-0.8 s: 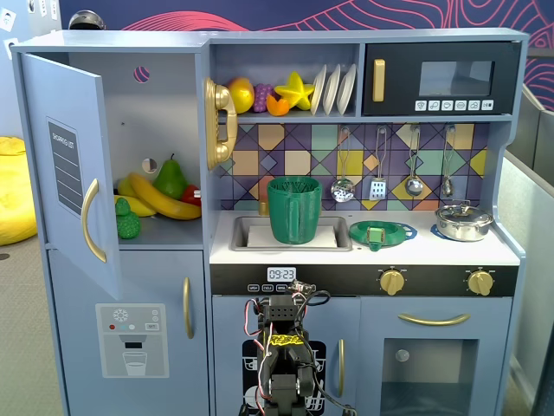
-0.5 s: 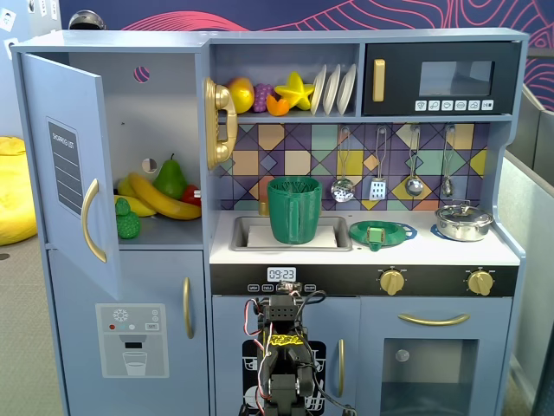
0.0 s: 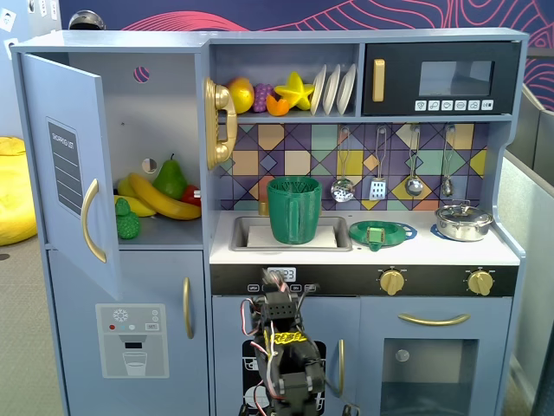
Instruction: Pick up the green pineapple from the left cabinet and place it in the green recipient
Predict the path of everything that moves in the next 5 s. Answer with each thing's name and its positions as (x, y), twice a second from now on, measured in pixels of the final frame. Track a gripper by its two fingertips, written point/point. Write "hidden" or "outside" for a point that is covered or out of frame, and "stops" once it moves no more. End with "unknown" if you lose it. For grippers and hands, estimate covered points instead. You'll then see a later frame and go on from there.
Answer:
green toy pineapple: (126, 220) (126, 220) (126, 220) (126, 220) (126, 220) (126, 220) (126, 219) (126, 219) (184, 207) (245, 194) hidden
gripper: (271, 349)/(271, 349) (196, 247)/(196, 247) (170, 224)/(188, 219) (150, 211)/(173, 205) (143, 210)/(167, 202) (141, 212)/(165, 203) (132, 208)/(155, 200) (120, 210)/(127, 207) (172, 200)/(178, 196) (245, 187)/(253, 184) (278, 152)/(285, 151)

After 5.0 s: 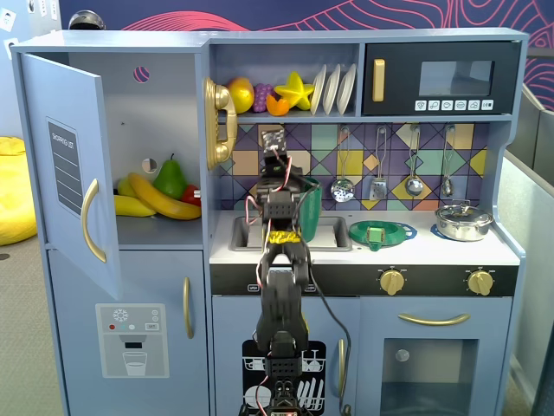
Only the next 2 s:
gripper: (278, 152)/(285, 151) (297, 156)/(317, 155) (285, 176)/(304, 175) (284, 311)/(293, 312) (285, 356)/(286, 356)

